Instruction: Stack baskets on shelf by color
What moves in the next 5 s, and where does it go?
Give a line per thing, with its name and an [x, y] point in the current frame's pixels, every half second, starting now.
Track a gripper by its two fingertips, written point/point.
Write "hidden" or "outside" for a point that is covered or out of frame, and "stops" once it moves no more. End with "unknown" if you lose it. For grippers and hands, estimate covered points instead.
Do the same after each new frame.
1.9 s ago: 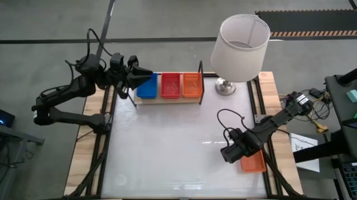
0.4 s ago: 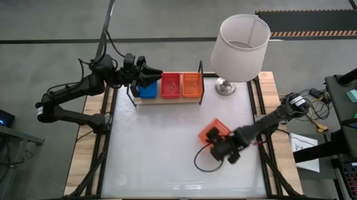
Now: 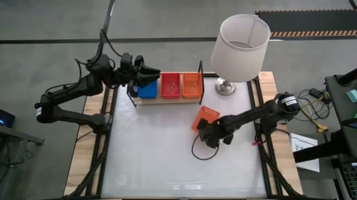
orange plastic basket: [205, 120] [204, 116] [204, 119] [209, 109] [211, 105] [210, 108] [210, 106] [179, 101] [191, 74] [192, 79] [193, 83]
robot's left gripper: [160, 72]/[159, 76] [159, 72]/[159, 75] [159, 72]/[159, 75] [159, 71]/[158, 75] [155, 71]/[154, 75] [152, 70]/[152, 75] [153, 71]/[152, 75] [152, 70]/[152, 75] [151, 68]/[150, 72] stops
robot's right gripper: [209, 134]/[209, 134] [206, 128]/[203, 126] [191, 127]/[194, 122] [194, 134]/[196, 131] [192, 128]/[194, 126] [202, 119]/[207, 113] [202, 119]/[204, 116] [183, 118]/[183, 118] [187, 85]/[187, 85] [190, 89]/[190, 89] [192, 92]/[192, 92]

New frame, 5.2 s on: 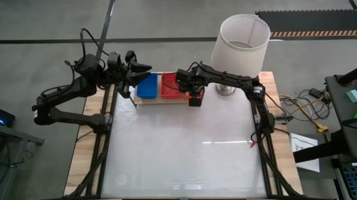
robot's left gripper: [151, 68]/[150, 72] [151, 68]/[150, 73] [146, 89]/[145, 91] [152, 99]/[152, 99] [146, 96]/[146, 96] [145, 95]/[145, 95] [127, 103]/[127, 103] [122, 114]/[122, 114] [133, 119]/[133, 119] [140, 121]/[140, 121] [142, 122]/[142, 122]
robot's right gripper: [192, 93]/[192, 93] [192, 94]/[192, 91] [186, 96]/[186, 94] [184, 107]/[184, 107] [184, 98]/[184, 98] [184, 95]/[184, 95] [173, 99]/[173, 99] [195, 100]/[195, 100] [210, 107]/[210, 107] [221, 108]/[221, 108] [228, 109]/[228, 108]

